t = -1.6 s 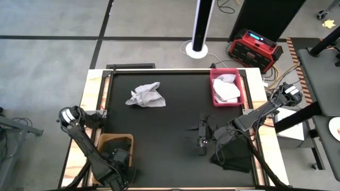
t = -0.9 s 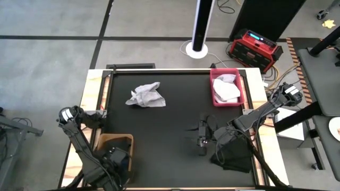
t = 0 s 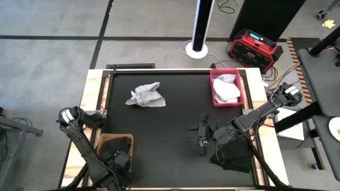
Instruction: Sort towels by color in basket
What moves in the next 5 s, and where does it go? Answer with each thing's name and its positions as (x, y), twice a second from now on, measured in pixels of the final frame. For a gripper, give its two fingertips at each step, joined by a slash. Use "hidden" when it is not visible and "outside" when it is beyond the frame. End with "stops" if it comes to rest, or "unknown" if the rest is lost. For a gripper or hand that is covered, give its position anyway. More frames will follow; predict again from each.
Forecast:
left gripper: (107, 154)/(110, 155) (109, 155)/(112, 156) (111, 156)/(114, 157) (109, 156)/(112, 158) (107, 156)/(111, 158) (110, 149)/(121, 153) (131, 129)/(143, 136) (141, 109)/(148, 120) (147, 88)/(149, 101) (143, 86)/(146, 99) (143, 91)/(144, 97)
right gripper: (184, 138)/(185, 130) (184, 138)/(185, 130) (184, 138)/(185, 130) (184, 138)/(185, 130) (184, 138)/(185, 130) (185, 138)/(186, 129) (192, 134)/(194, 126) (193, 126)/(195, 117) (195, 120)/(197, 111) (195, 120)/(197, 110) (194, 117)/(196, 107)

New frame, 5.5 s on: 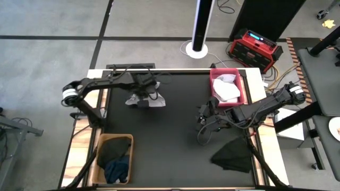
light grey towel: (147, 96) (154, 100) (161, 104) (166, 106) (169, 108) (170, 107) (174, 107) (181, 110) (185, 109) (187, 106) (189, 103)
left gripper: (144, 90)/(144, 92) (148, 85)/(148, 87) (152, 81)/(152, 83) (159, 81)/(159, 83) (163, 82)/(164, 85) (162, 81)/(163, 86) (161, 83)/(162, 92) (166, 94)/(166, 105) (171, 99)/(171, 110) (175, 100)/(177, 110) (179, 101)/(183, 110)
right gripper: (194, 117)/(196, 107) (188, 113)/(193, 104) (183, 110)/(190, 100) (175, 112)/(180, 99) (169, 112)/(173, 100) (170, 108)/(173, 103) (176, 103)/(177, 102) (184, 94)/(185, 92) (188, 90)/(189, 88) stops

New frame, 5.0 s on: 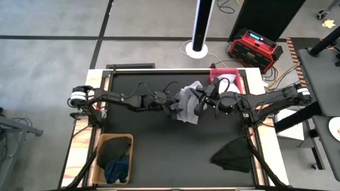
light grey towel: (189, 102) (189, 102) (178, 106) (173, 105) (180, 115) (183, 119) (186, 120) (186, 118) (187, 117) (186, 117) (181, 118)
left gripper: (180, 101)/(183, 110) (182, 104)/(183, 107) (162, 91)/(163, 93) (148, 83)/(149, 85) (151, 83)/(154, 90) (165, 92)/(165, 102) (176, 99)/(174, 110) (180, 105)/(180, 116) (183, 107)/(183, 119) (183, 110)/(184, 118) (180, 115)/(180, 117)
right gripper: (190, 89)/(191, 88) (189, 90)/(191, 89) (190, 100)/(192, 98) (191, 106)/(193, 104) (192, 107)/(193, 105) (192, 104)/(193, 102) (192, 99)/(193, 98) (192, 96)/(194, 94) (192, 96)/(193, 94) (192, 94)/(193, 93) (193, 94)/(194, 91)

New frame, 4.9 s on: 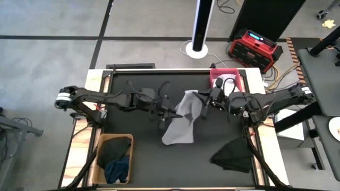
light grey towel: (183, 118) (176, 117) (176, 117) (176, 118) (176, 118) (179, 114) (180, 113) (179, 115) (179, 116) (177, 119) (176, 115)
left gripper: (182, 115)/(183, 117) (174, 113)/(174, 115) (177, 111)/(177, 113) (179, 109)/(179, 111) (181, 108)/(181, 110) (177, 101)/(176, 111) (176, 100)/(174, 113) (176, 107)/(176, 116) (177, 115)/(177, 119) (176, 119)/(176, 120) (175, 116)/(175, 117)
right gripper: (192, 93)/(194, 91) (193, 98)/(195, 91) (187, 102)/(190, 96) (181, 107)/(185, 101) (174, 112)/(180, 107) (178, 110)/(180, 107) (180, 108)/(181, 107) (181, 106)/(183, 105) (182, 104)/(185, 103) (189, 106)/(193, 98) (191, 112)/(194, 98)

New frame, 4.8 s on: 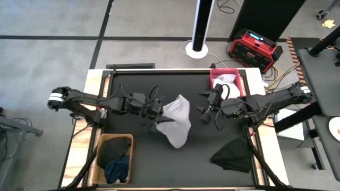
light grey towel: (176, 120) (175, 109) (175, 108) (177, 104) (182, 104) (180, 107) (180, 111) (182, 112) (183, 110) (180, 113) (182, 104)
left gripper: (175, 119)/(175, 121) (175, 110)/(175, 112) (176, 111)/(176, 113) (172, 107)/(173, 111) (169, 101)/(170, 110) (178, 104)/(175, 117) (183, 106)/(180, 118) (182, 107)/(181, 113) (179, 105)/(179, 111) (179, 105)/(180, 112) (175, 97)/(179, 106)
right gripper: (196, 107)/(198, 93) (184, 118)/(189, 106) (179, 113)/(181, 104) (183, 110)/(184, 106) (186, 111)/(187, 108) (184, 114)/(185, 110) (183, 115)/(184, 112) (184, 114)/(185, 111) (190, 113)/(191, 105) (183, 116)/(185, 110) (189, 108)/(191, 105)

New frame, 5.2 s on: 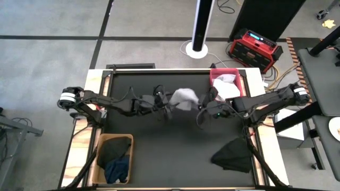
light grey towel: (184, 99) (204, 84) (223, 70) (228, 72) (227, 76) (224, 79) stops
left gripper: (174, 93)/(179, 103) (172, 93)/(177, 105) (171, 93)/(175, 106) (169, 92)/(174, 106) (163, 90)/(167, 103) (154, 86)/(158, 98) stops
right gripper: (193, 105)/(194, 101) (208, 89)/(209, 87) (223, 73)/(225, 72) (226, 74)/(228, 73) (224, 77)/(227, 76) (222, 80)/(224, 79) (222, 80)/(225, 79) (222, 79)/(227, 77) (221, 77)/(229, 76) (220, 78)/(232, 78) (220, 82)/(231, 82)

